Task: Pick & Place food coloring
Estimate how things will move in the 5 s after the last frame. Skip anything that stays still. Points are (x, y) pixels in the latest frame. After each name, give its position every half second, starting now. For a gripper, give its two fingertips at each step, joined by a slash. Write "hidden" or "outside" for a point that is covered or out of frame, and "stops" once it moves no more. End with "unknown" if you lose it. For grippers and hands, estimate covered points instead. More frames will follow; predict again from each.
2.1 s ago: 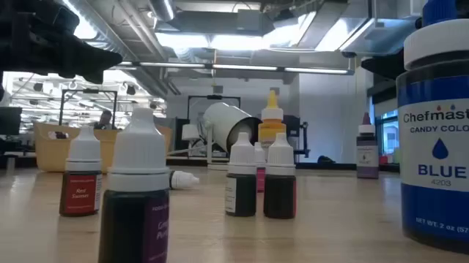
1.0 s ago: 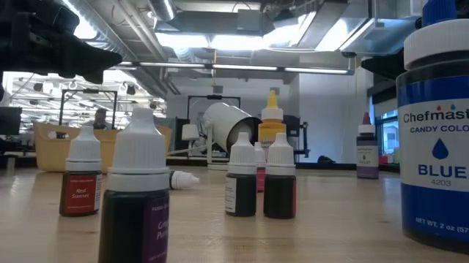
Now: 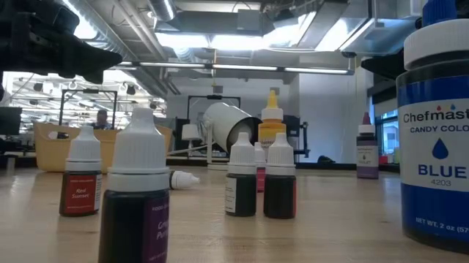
robot's left gripper: (120, 59)/(119, 58) (120, 59)/(119, 58) (120, 59)/(119, 58) (120, 59)/(119, 58) (120, 59)/(119, 58) (120, 59)/(119, 58) (120, 59)/(119, 58) (120, 57)/(120, 57) (124, 53)/(124, 52) (127, 45)/(121, 40) (128, 47)/(117, 36)

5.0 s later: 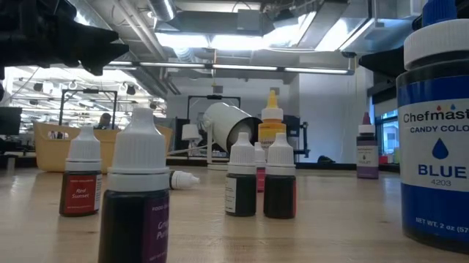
robot's left gripper: (128, 47)/(117, 36) (128, 48)/(117, 35) (131, 57)/(128, 47) (131, 54)/(128, 44) (131, 59)/(129, 49) (135, 75)/(135, 66) (136, 77)/(136, 67) (135, 74)/(133, 62) (140, 48)/(136, 35) (111, 61)/(108, 50) (23, 48)/(19, 33)
robot's right gripper: (361, 56)/(359, 58) (361, 62)/(359, 64) (358, 66)/(357, 66) stops

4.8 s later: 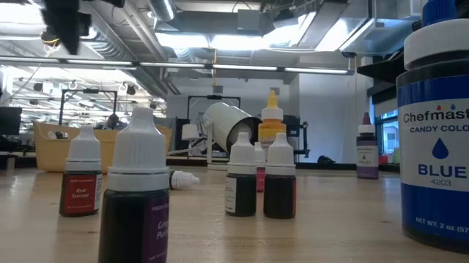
robot's left gripper: (69, 54)/(66, 39) outside outside outside outside outside outside outside outside outside outside

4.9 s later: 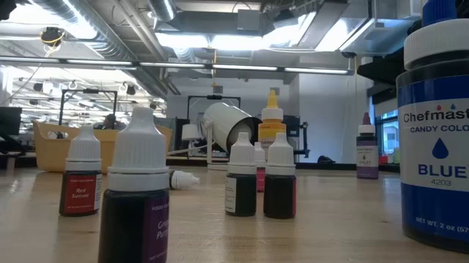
red food coloring bottle with red nozzle: hidden hidden (92, 91) (88, 108) (87, 124) (86, 136) stops
robot's left gripper: outside (31, 57)/(36, 50) (76, 75)/(82, 74) (94, 93)/(101, 93) (83, 114)/(89, 114) (79, 122)/(86, 123) (82, 121)/(89, 123) (80, 122)/(87, 123) (87, 103)/(94, 103) (158, 45)/(159, 33) (171, 29)/(163, 7)

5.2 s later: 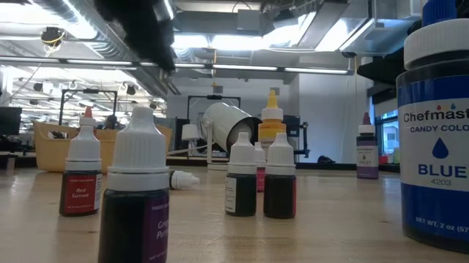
small dark bottle with white cap: (171, 180) (171, 180) (171, 180) (164, 156) (143, 98) (133, 82) hidden hidden hidden hidden hidden
robot's left gripper: (173, 77)/(164, 61) (162, 173)/(151, 176) (171, 185)/(162, 190) (171, 186)/(168, 187) (152, 96)/(153, 95) (139, 98)/(140, 99) (145, 119)/(144, 121) (138, 149)/(137, 150) (140, 150)/(139, 152) (137, 132)/(136, 134) (149, 51)/(142, 40)

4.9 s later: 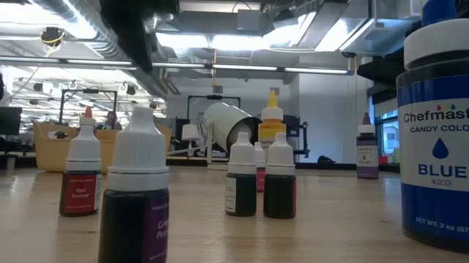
robot's left gripper: (149, 69)/(145, 60) (64, 13)/outside outside outside outside outside (57, 99)/(58, 102) (123, 106)/(126, 108) (135, 141)/(138, 142) (138, 152)/(141, 154) (142, 138)/(146, 139)

